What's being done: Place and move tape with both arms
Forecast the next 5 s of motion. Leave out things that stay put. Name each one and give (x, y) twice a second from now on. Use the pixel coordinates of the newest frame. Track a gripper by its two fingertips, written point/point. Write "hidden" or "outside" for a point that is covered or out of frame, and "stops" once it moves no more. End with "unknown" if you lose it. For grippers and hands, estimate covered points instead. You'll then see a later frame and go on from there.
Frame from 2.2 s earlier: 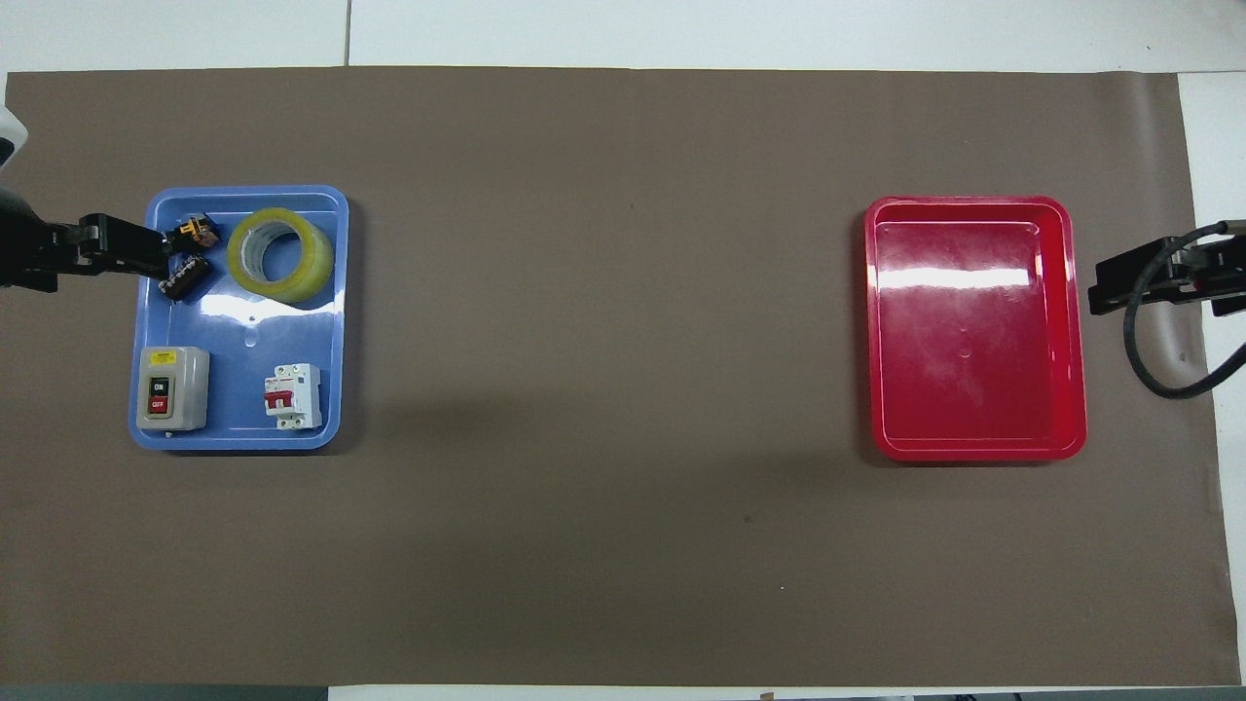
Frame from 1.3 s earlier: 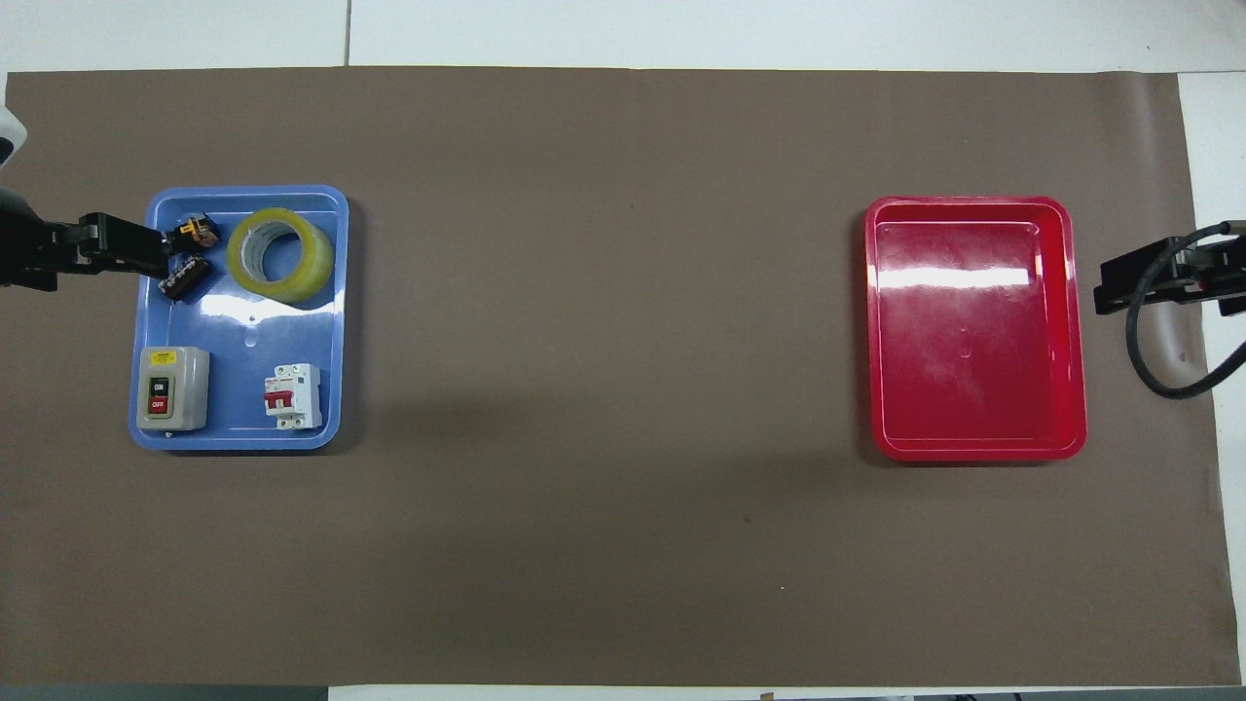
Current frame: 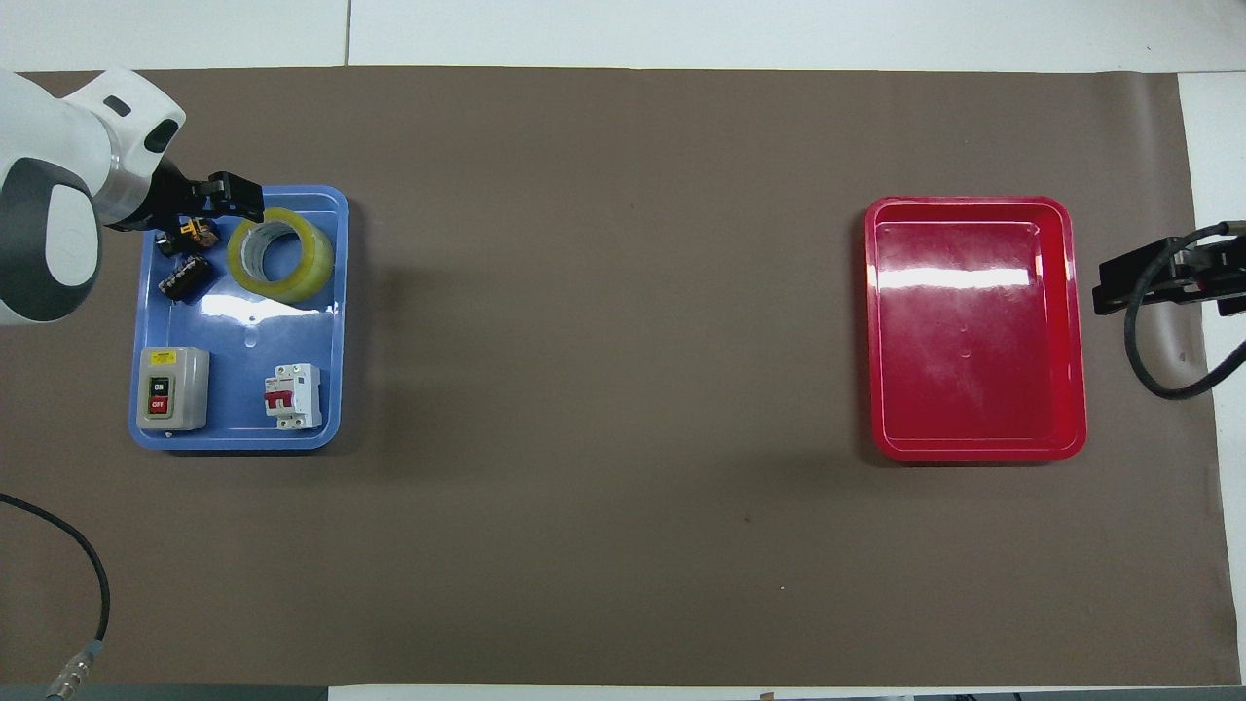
yellow tape roll: (280, 255) (280, 255) (280, 255) (277, 244) (281, 220) (476, 247) (616, 311) (655, 343) stops
robot's left gripper: (251, 210)/(174, 221) (261, 239)/(194, 253) (264, 253)/(224, 261) (243, 248)/(228, 251) (233, 219)/(215, 221) (442, 247)/(425, 251) (595, 312)/(580, 316) (626, 338)/(611, 341) (636, 340)/(599, 346) (560, 279)/(486, 294) (385, 235)/(300, 249)
robot's right gripper: (1223, 300)/(1104, 300) (1223, 300)/(1104, 300) (1223, 300)/(1104, 300) (1220, 300)/(1101, 301) (1220, 300)/(1101, 300) (1222, 300)/(1103, 300) (1225, 300)/(1106, 300) (1226, 301)/(1108, 300) (1226, 301)/(1108, 300) (1205, 287)/(1087, 289) (949, 279)/(854, 292)

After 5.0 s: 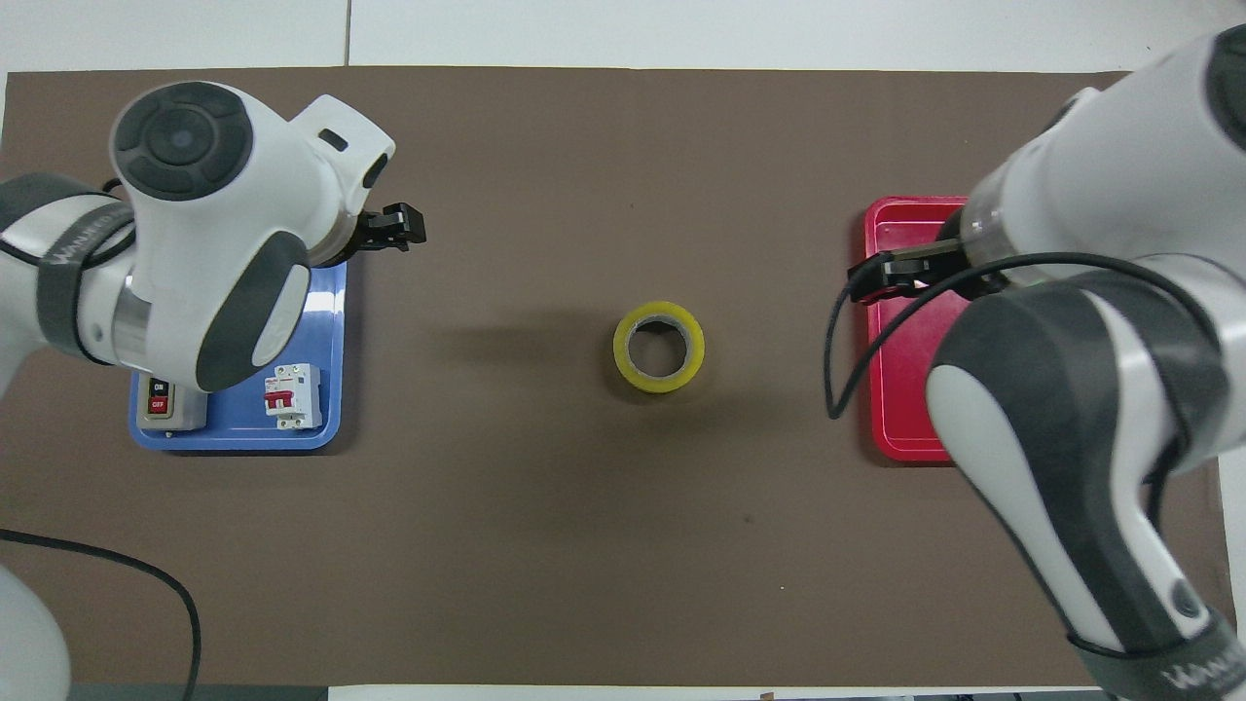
yellow tape roll: (658, 347) (658, 347) (658, 347) (658, 347) (701, 319) (763, 280) (917, 262) (978, 289) (973, 320) stops
robot's left gripper: (399, 237)/(314, 251) (244, 239)/(152, 255) (164, 258)/(65, 277) (159, 274)/(59, 293) (141, 279)/(40, 299) stops
robot's right gripper: (975, 281)/(877, 293) (786, 294)/(708, 310) (724, 321)/(657, 335) (721, 344)/(659, 360) (718, 337)/(699, 342) (802, 277)/(786, 281) (988, 241)/(971, 245) (1021, 288)/(1005, 292) (1013, 307)/(998, 311) (1018, 310)/(988, 318) (1071, 256)/(989, 260)

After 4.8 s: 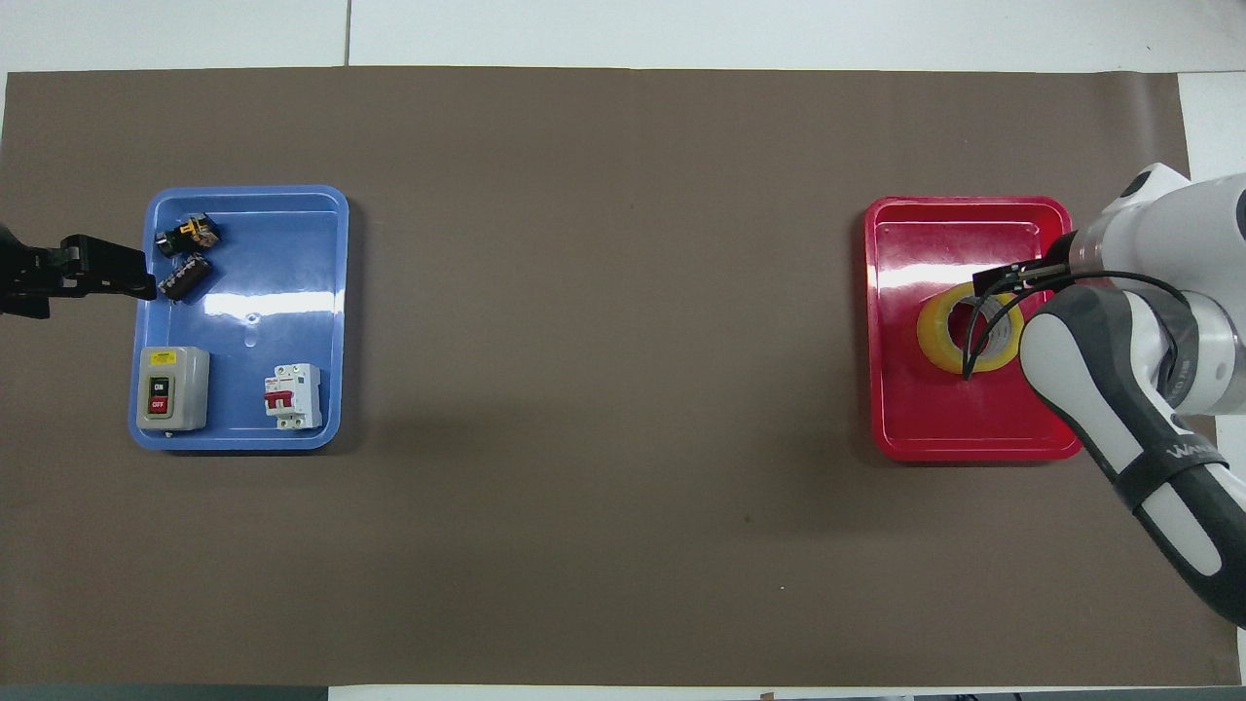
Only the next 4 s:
robot's right gripper: (1055, 275)/(987, 285) (1117, 251)/(1021, 245) outside/(1127, 298) (1244, 317)/(1122, 305) outside/(1125, 311) outside/(1123, 316) outside/(1124, 322) stops

